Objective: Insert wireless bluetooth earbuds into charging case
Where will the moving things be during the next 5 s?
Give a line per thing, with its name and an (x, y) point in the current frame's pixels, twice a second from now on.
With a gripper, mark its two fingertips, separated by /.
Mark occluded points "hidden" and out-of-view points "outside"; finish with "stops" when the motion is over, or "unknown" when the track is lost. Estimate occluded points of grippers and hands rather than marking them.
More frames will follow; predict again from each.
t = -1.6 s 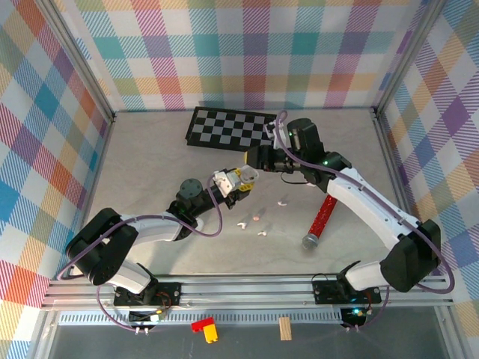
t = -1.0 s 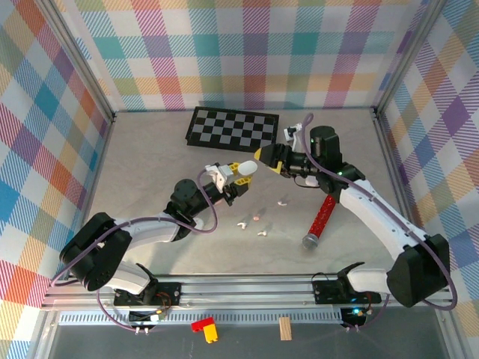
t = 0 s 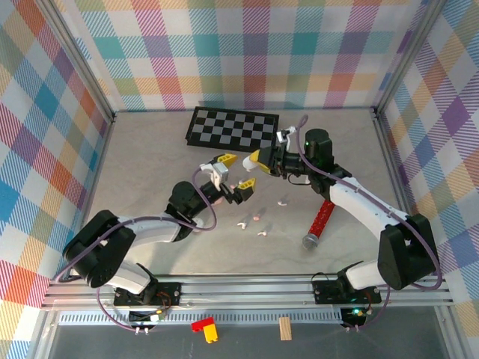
white oval charging case: (251, 163) (260, 169) (270, 174) (280, 179) (280, 179) (280, 179) (280, 179) hidden hidden hidden (280, 179)
pink charging case: (217, 198) hidden hidden hidden hidden hidden hidden (251, 189) (253, 188) (256, 188) (261, 168)
robot's left gripper: (238, 157)/(255, 177) (220, 163)/(241, 182) (212, 176)/(230, 195) (207, 182)/(222, 202) (208, 188)/(218, 204) (214, 195)/(218, 202) (230, 184)/(234, 193) (251, 186)/(253, 196) (255, 186)/(257, 196) (255, 179)/(259, 196) (250, 160)/(264, 184)
robot's right gripper: (254, 154)/(256, 157) (271, 170)/(275, 173) (275, 172)/(280, 175) (283, 161)/(297, 169) (283, 165)/(298, 172) (282, 163)/(296, 171) (269, 176)/(282, 182) (254, 183)/(263, 187) (253, 186)/(260, 189) (255, 184)/(258, 186) (266, 162)/(267, 165)

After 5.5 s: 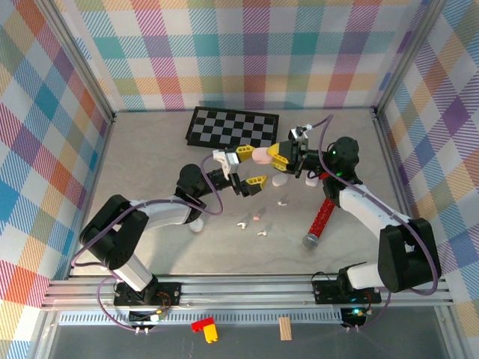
pink charging case: (263, 156) (263, 156) (264, 156) (264, 158) (264, 159) (261, 162) (249, 162) (247, 163) (242, 162) (236, 161) (223, 156)
robot's left gripper: (259, 151)/(268, 176) (267, 151)/(272, 169) (269, 154)/(272, 170) (269, 155)/(272, 168) (270, 157)/(271, 167) (265, 160)/(266, 170) (252, 162)/(255, 171) (250, 162)/(253, 170) (248, 164)/(250, 173) (239, 163)/(243, 171) (225, 159)/(230, 166)
robot's right gripper: (270, 147)/(269, 151) (271, 146)/(270, 151) (271, 149)/(269, 153) (271, 150)/(270, 154) (272, 150)/(270, 154) (282, 144)/(288, 151) (262, 167)/(279, 155) (255, 166)/(273, 153) (253, 153)/(273, 143) (268, 156)/(288, 151) (261, 197)/(277, 199)

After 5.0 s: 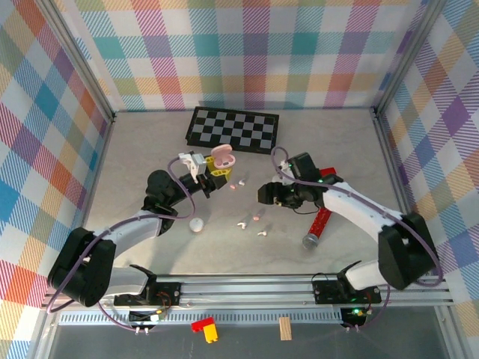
pink charging case: (223, 156) (218, 155) (213, 153) (208, 152) (198, 148) (184, 141) (185, 141) (186, 142) (193, 146) (215, 159) (233, 174)
robot's left gripper: (226, 159)/(231, 166) (214, 155)/(220, 162) (213, 155)/(219, 162) (213, 156)/(219, 162) (201, 151)/(207, 157) (187, 144)/(194, 149) (188, 144)/(195, 149) (189, 145)/(196, 150) (193, 147)/(200, 153) (217, 163)/(222, 170) (235, 176)/(238, 185)
robot's right gripper: (261, 197)/(277, 198) (245, 203)/(260, 204) (246, 208)/(260, 208) (248, 213)/(262, 213) (249, 213)/(266, 209) (251, 215)/(263, 208) (255, 214)/(262, 209) (256, 215)/(261, 211) (258, 207)/(262, 205) (269, 194)/(273, 194) (264, 185)/(267, 184)

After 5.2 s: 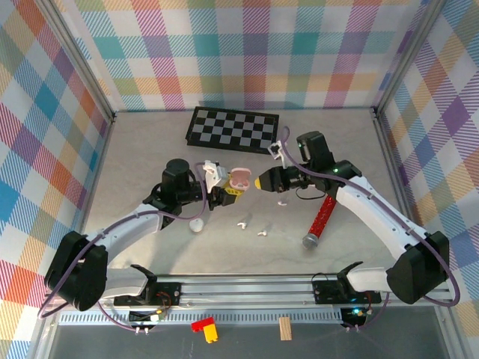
pink charging case: (240, 179) (245, 183) (245, 182) (246, 181) (246, 181) (235, 166) (205, 145) (185, 138) (179, 138) stops
pink earbud: hidden (245, 187) (245, 186) (246, 186) (247, 186) (239, 170) (210, 148) (191, 140) (186, 139) stops
robot's left gripper: (241, 182)/(243, 191) (246, 187)/(248, 196) (247, 187)/(248, 196) (247, 186)/(248, 195) (247, 185)/(249, 194) (237, 169)/(240, 178) (209, 149)/(214, 156) (183, 138)/(190, 145) (183, 141)/(189, 147) stops
robot's right gripper: (258, 181)/(260, 180) (248, 182)/(251, 181) (250, 182)/(252, 181) (250, 183)/(254, 181) (250, 183)/(258, 178) (255, 187)/(264, 181) (246, 192)/(257, 185) (229, 192)/(237, 182) (228, 182)/(233, 174) (230, 183)/(234, 177) (233, 185)/(237, 179)

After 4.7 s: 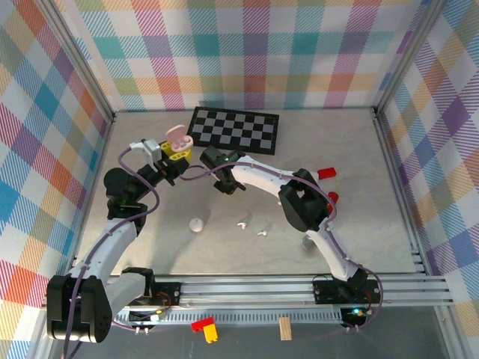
pink charging case: (180, 139) (180, 139) (182, 138) (200, 141) (230, 150) (244, 156) (246, 156) stops
pink earbud: (186, 141) (188, 141) (189, 140) (207, 143) (233, 151) hidden hidden hidden hidden hidden (256, 158)
robot's left gripper: (183, 142)/(189, 148) (184, 142)/(190, 149) (187, 142)/(193, 148) (205, 145)/(210, 151) (234, 154)/(239, 162) (248, 158)/(254, 166) (249, 158)/(254, 166) stops
robot's right gripper: (231, 183)/(235, 177) (234, 184)/(237, 180) (238, 183)/(241, 181) (249, 166)/(253, 165) (242, 156)/(245, 156) (243, 151)/(246, 150) (244, 153)/(247, 153) (245, 153)/(249, 152) (247, 153)/(252, 152) (248, 151)/(257, 149) (246, 138)/(251, 137)

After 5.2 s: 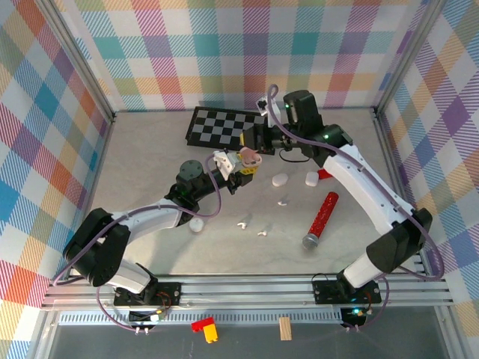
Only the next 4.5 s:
pink charging case: (251, 157) (251, 156) (249, 153) (249, 150) (250, 153) (261, 163) (259, 166) stops
robot's left gripper: (253, 158)/(258, 166) (251, 157)/(256, 165) (250, 152)/(256, 160) (250, 149)/(255, 157) (244, 145)/(260, 167) (223, 167)/(241, 188) (221, 173)/(239, 193) (216, 173)/(235, 191) (184, 187)/(211, 183) (180, 220)/(205, 210)
robot's right gripper: (244, 135)/(249, 134) (248, 144)/(254, 143) (253, 146)/(260, 150) (251, 144)/(253, 147) (257, 143)/(258, 145) (266, 158)/(270, 161) (263, 162)/(268, 164) (268, 156)/(282, 159) (278, 168)/(294, 170) (277, 169)/(293, 172)

